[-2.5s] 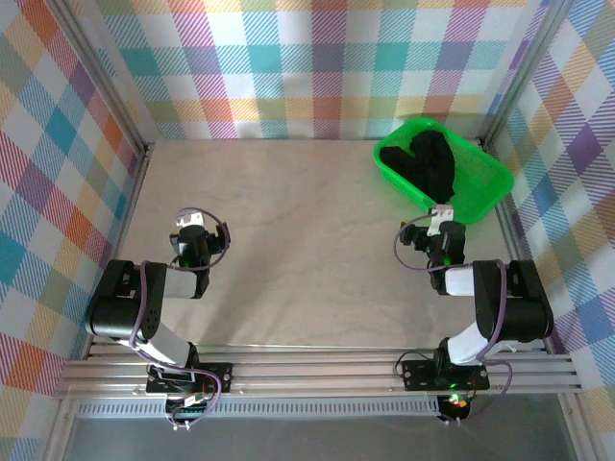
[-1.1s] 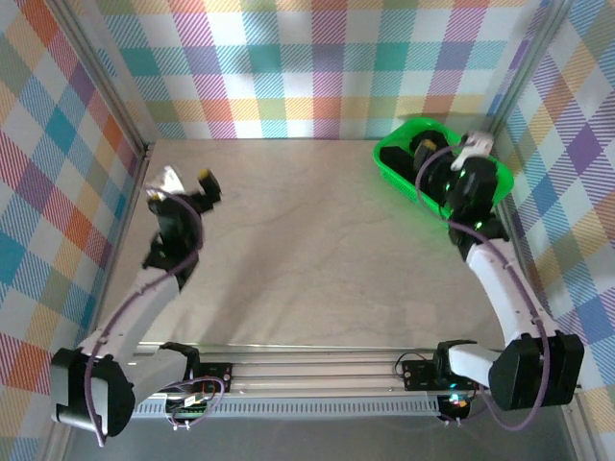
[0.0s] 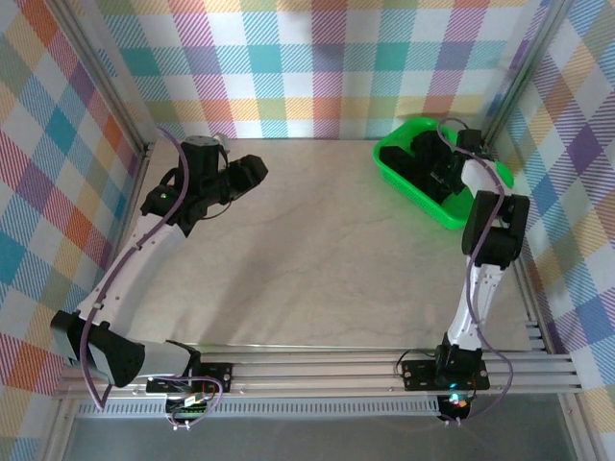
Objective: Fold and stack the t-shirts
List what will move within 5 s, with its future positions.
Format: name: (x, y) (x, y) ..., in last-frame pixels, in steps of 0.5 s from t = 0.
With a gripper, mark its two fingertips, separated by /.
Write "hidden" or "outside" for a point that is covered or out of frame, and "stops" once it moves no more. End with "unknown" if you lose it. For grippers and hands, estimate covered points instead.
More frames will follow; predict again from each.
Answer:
black t-shirt: (424, 166) (441, 140) (360, 155) (325, 185) (301, 220) (280, 247) (278, 241) (292, 238) (302, 196) (315, 187) (298, 226)
robot's left gripper: (248, 179)/(263, 168) (256, 182)/(271, 172) (229, 189)/(249, 176) (211, 221)/(233, 208) (229, 264)/(256, 257) (224, 253)/(237, 250) (226, 235)/(227, 234) (225, 232)/(226, 232) (213, 188)/(214, 187) (167, 161)/(171, 159) (180, 159)/(202, 143)
robot's right gripper: (438, 179)/(438, 179) (464, 84)/(464, 84) (367, 74)/(367, 74) (296, 204)/(315, 205) (354, 213)/(372, 219) (343, 204)/(358, 211) (354, 198)/(354, 198) (377, 165)/(377, 165) (410, 127)/(410, 127) (477, 120)/(477, 120) (372, 134)/(387, 141)

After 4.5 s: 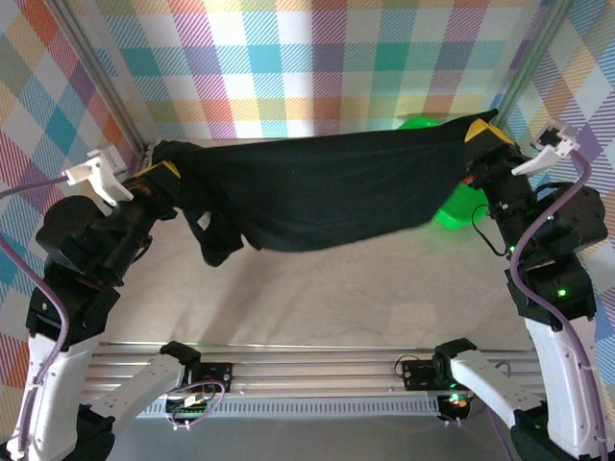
black t-shirt: (315, 187) (298, 226) (291, 241) (291, 242) (291, 242) (290, 235) (290, 228) (289, 224) (286, 229) (291, 232) (298, 231)
robot's left gripper: (168, 161)/(171, 160) (180, 157)/(203, 141) (197, 268)/(219, 252) (207, 278)/(216, 275) (188, 260)/(189, 260) (168, 220)/(173, 216) (182, 265)/(197, 250) (205, 280)/(205, 280) (200, 299)/(200, 299) (219, 297)/(219, 296) (251, 298)/(268, 284)
robot's right gripper: (477, 121)/(477, 121) (373, 132)/(388, 138) (357, 214)/(372, 220) (378, 260)/(393, 267) (389, 262)/(389, 262) (400, 230)/(400, 230) (396, 227)/(411, 233) (392, 242)/(406, 249) (397, 252)/(409, 259) (401, 253)/(401, 253) (414, 244)/(414, 244)

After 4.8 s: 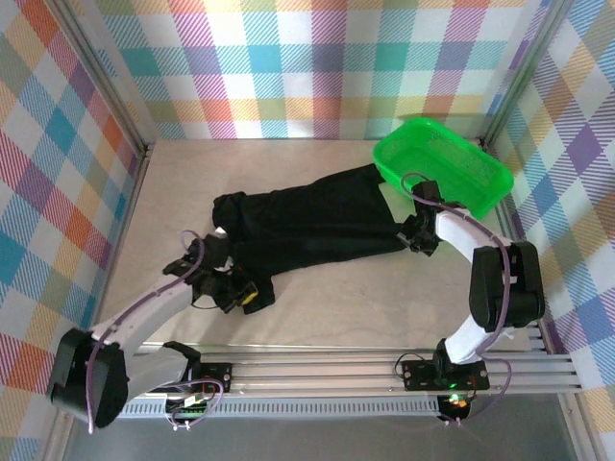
black t-shirt: (298, 230) (298, 232) (298, 233) (298, 233) (281, 194) (270, 191) (265, 193) (246, 87) (271, 208) (266, 223) (263, 231)
robot's left gripper: (253, 295)/(254, 294) (209, 277)/(223, 262) (194, 292)/(205, 276) (202, 281)/(203, 280) (174, 160)/(175, 159) (91, 115)/(91, 114) (145, 114)/(145, 113) (98, 53)/(97, 52) (178, 259)/(178, 237) (192, 279)/(197, 261) (186, 250)/(193, 233)
robot's right gripper: (410, 244)/(410, 244) (415, 245)/(415, 245) (412, 245)/(412, 245) (409, 245)/(409, 245) (413, 151)/(413, 151) (458, 119)/(458, 119) (401, 105)/(401, 105) (417, 51)/(417, 51) (404, 192)/(409, 198) (385, 206)/(396, 213) (371, 174)/(382, 181)

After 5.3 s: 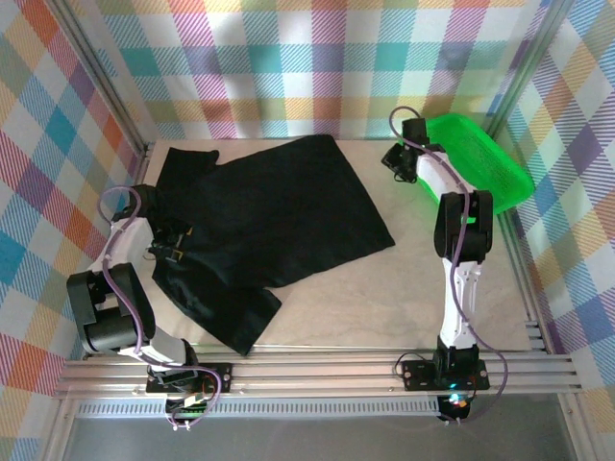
black t-shirt: (263, 231) (263, 231) (279, 226) (294, 221) (300, 219) (300, 219) (300, 219) (300, 219) (300, 219) (300, 219) (298, 224)
robot's left gripper: (180, 252)/(187, 235) (177, 243)/(185, 227) (192, 238)/(201, 223) (226, 208)/(238, 194) (202, 250)/(214, 235) (208, 302)/(218, 291) (207, 300)/(216, 289) (194, 276)/(201, 265) (217, 326)/(227, 313) (229, 322)/(230, 322) (225, 329)/(226, 329)
robot's right gripper: (387, 162)/(397, 170) (332, 185)/(343, 189) (353, 200)/(363, 204) (388, 209)/(399, 216) (400, 206)/(412, 215) (417, 267)/(428, 277) (418, 274)/(428, 283) (420, 273)/(430, 282) (416, 271)/(425, 279) (416, 268)/(425, 276) (421, 270)/(421, 270)

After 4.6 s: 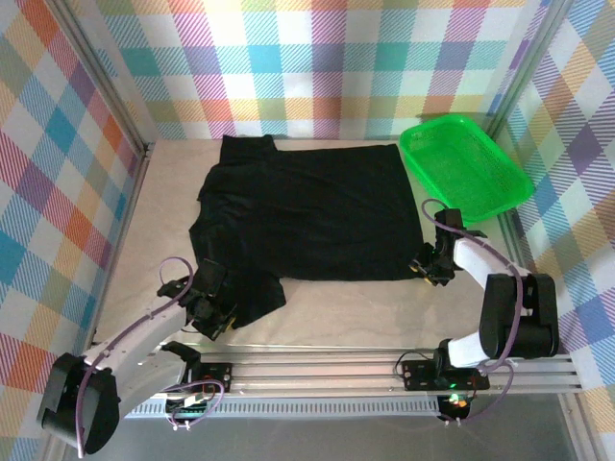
black t-shirt: (300, 219) (297, 226) (297, 225) (300, 220) (301, 209) (301, 208) (301, 207) (301, 206) (299, 213) (294, 233) (292, 243)
robot's left gripper: (230, 322)/(230, 322) (223, 332)/(224, 331) (219, 325)/(219, 325) (233, 236)/(234, 236) (225, 203)/(225, 203) (221, 198)/(222, 198) (225, 188)/(225, 188) (214, 224)/(220, 217) (213, 250)/(215, 246) (191, 288)/(198, 278) (252, 230)/(262, 225)
robot's right gripper: (416, 269)/(425, 276) (422, 271)/(422, 272) (426, 284)/(426, 285) (420, 251)/(420, 251) (418, 227)/(418, 227) (417, 224)/(417, 224) (417, 221)/(419, 223) (411, 226)/(421, 232) (403, 244)/(408, 247) (401, 281)/(411, 287) (367, 223)/(379, 231)

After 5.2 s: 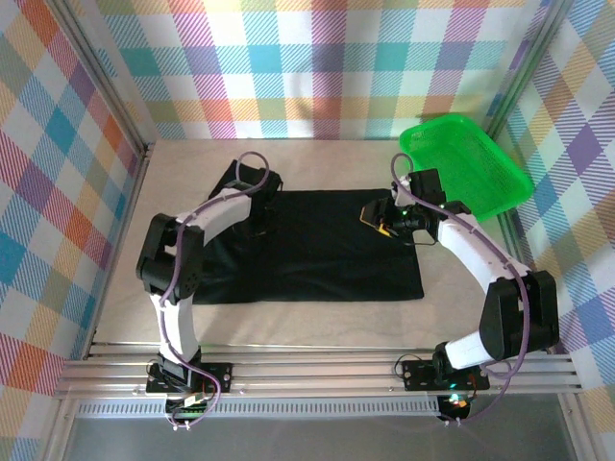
black t-shirt: (292, 243) (292, 243) (292, 243) (292, 243) (292, 243) (292, 243) (284, 248) (275, 253) stops
robot's left gripper: (258, 234)/(269, 231) (258, 231)/(268, 230) (260, 237)/(263, 237) (271, 237)/(271, 237) (267, 236)/(277, 237) (229, 253)/(234, 251) (204, 285)/(208, 281) (186, 263)/(194, 255) (202, 177)/(210, 168) (210, 169)/(220, 161) (216, 170)/(221, 167)
robot's right gripper: (363, 218)/(375, 225) (362, 218)/(374, 225) (362, 220)/(373, 228) (362, 220)/(372, 228) (362, 221)/(373, 228) (374, 258)/(383, 263) (364, 280)/(373, 283) (356, 272)/(369, 277) (365, 194)/(376, 200) (362, 190)/(373, 196) (369, 192)/(382, 197)

